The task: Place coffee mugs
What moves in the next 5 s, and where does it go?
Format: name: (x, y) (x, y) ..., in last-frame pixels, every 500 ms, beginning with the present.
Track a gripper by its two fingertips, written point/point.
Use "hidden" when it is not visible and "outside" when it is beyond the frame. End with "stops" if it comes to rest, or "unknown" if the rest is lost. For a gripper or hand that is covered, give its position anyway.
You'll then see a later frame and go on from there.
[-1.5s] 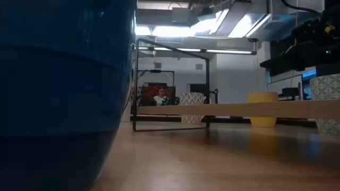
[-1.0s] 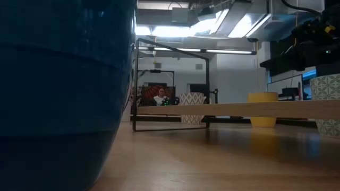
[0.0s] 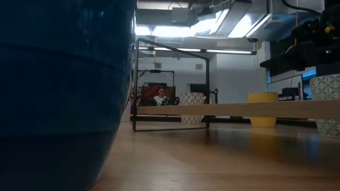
blue mug: (59, 88) (59, 88) (59, 88) (59, 88) (59, 88) (59, 88) (59, 88) (59, 88) (59, 88) (67, 84) (105, 67)
robot's left gripper: (79, 41)/(74, 33) (80, 37)/(76, 29) (83, 31)/(80, 21) (80, 12)/(77, 1) (81, 24)/(80, 14) (81, 15)/(78, 5) (81, 13)/(78, 3) (81, 16)/(79, 5) (82, 18)/(80, 8) stops
robot's right gripper: (263, 53)/(261, 55) (261, 47)/(261, 49) (261, 35)/(261, 39) outside outside outside outside outside outside outside (147, 44)/(123, 31)

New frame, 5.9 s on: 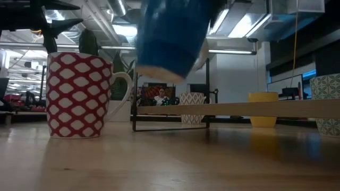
blue mug: (174, 35) (173, 64) (173, 65) (172, 71) (169, 72) stops
robot's right gripper: (203, 13)/(203, 13) (197, 43)/(197, 43) (196, 45)/(196, 45) (195, 52)/(195, 52) (196, 52)/(191, 51) (194, 51)/(182, 51) (186, 27)/(172, 27) outside (84, 34)/(69, 25) (82, 34)/(70, 26) (100, 51)/(89, 45)

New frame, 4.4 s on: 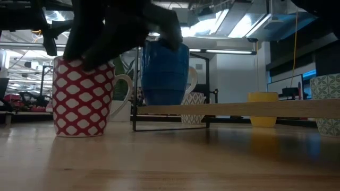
red and white patterned mug: (85, 96) (85, 96) (86, 96) (64, 62) (122, 40) (200, 23) (267, 20) (243, 40) (246, 46) (246, 50) (241, 51)
robot's right gripper: (86, 47)/(73, 39) (95, 43)/(85, 37) (104, 62)/(98, 58) (91, 40)/(91, 40) outside outside outside outside outside (272, 1)/(272, 1) (267, 5)/(267, 5)

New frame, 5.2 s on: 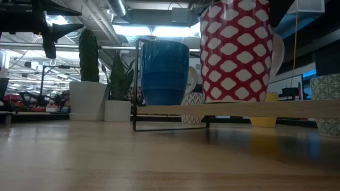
green and white patterned mug: (332, 105) (332, 105) (332, 105) (332, 105) (332, 105) (332, 105) (332, 105) (331, 105) (322, 93) (309, 37) (325, 0)
robot's right gripper: (263, 6)/(263, 6) (263, 7)/(258, 8) outside/(247, 4) outside outside/(328, 6) outside outside/(339, 65) outside outside outside outside

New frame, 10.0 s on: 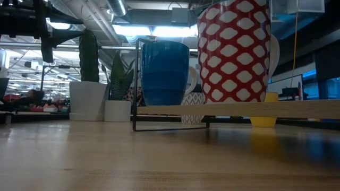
robot's left gripper: (83, 33)/(83, 24) (83, 33)/(83, 24) (83, 33)/(83, 24) (83, 35)/(83, 26) (82, 38)/(83, 30) (82, 40)/(83, 32) stops

